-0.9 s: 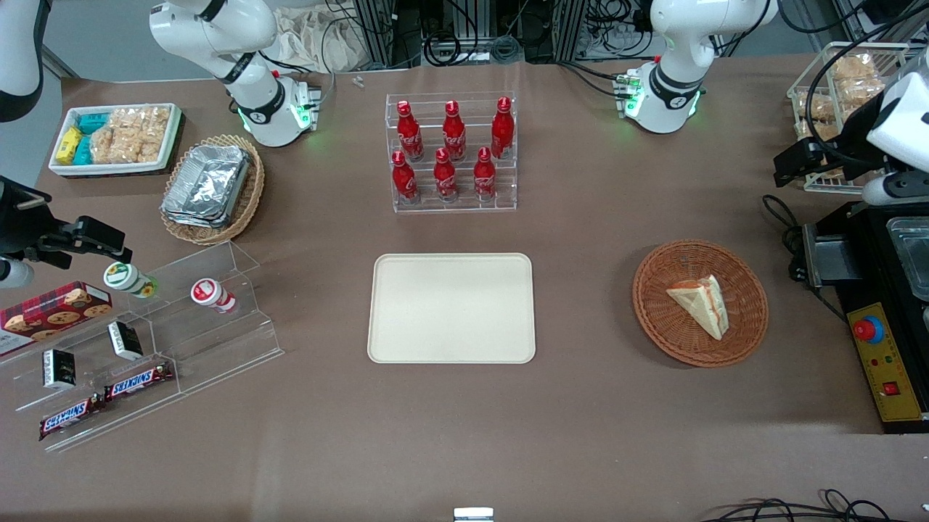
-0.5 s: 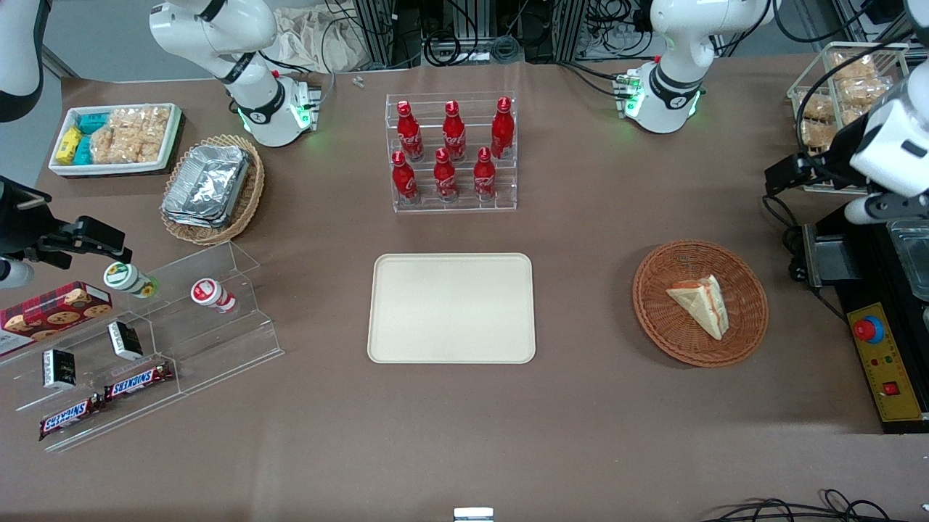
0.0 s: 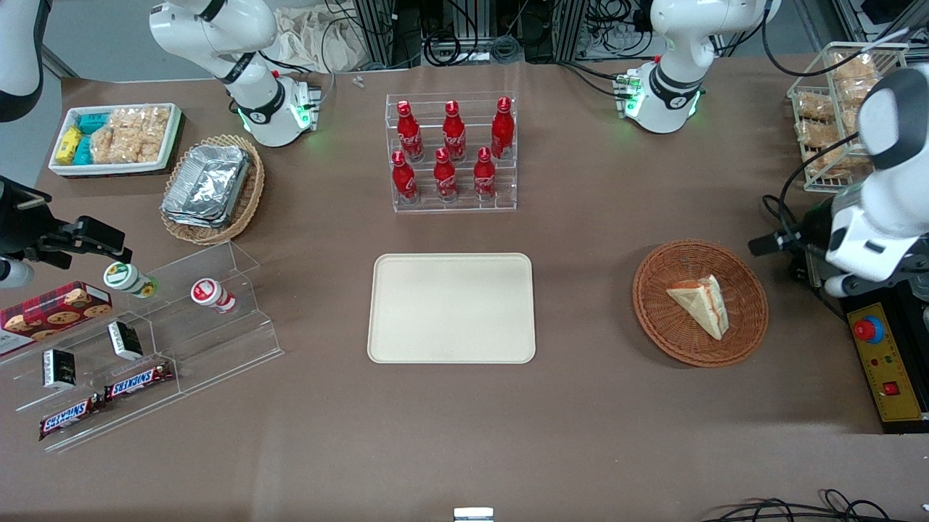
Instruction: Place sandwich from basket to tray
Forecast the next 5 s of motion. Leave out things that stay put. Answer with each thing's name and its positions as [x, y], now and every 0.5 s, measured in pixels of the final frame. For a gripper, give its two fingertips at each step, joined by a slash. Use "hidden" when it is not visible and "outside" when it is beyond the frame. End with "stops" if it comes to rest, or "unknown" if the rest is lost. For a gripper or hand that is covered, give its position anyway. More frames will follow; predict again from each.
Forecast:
triangular sandwich: [703, 304] [703, 304] [703, 304] [704, 302] [695, 288] [589, 283] [532, 285] [520, 294] [515, 307] stops
gripper: [753, 257]/[798, 241] [717, 292]/[746, 267] [702, 309]/[726, 284] [698, 306]/[708, 295] [703, 282]/[712, 275] [584, 266]/[592, 265] [522, 269]/[530, 269] [516, 293]/[524, 293] [501, 312]/[531, 309] [546, 310]/[592, 301] [675, 271]/[727, 259]

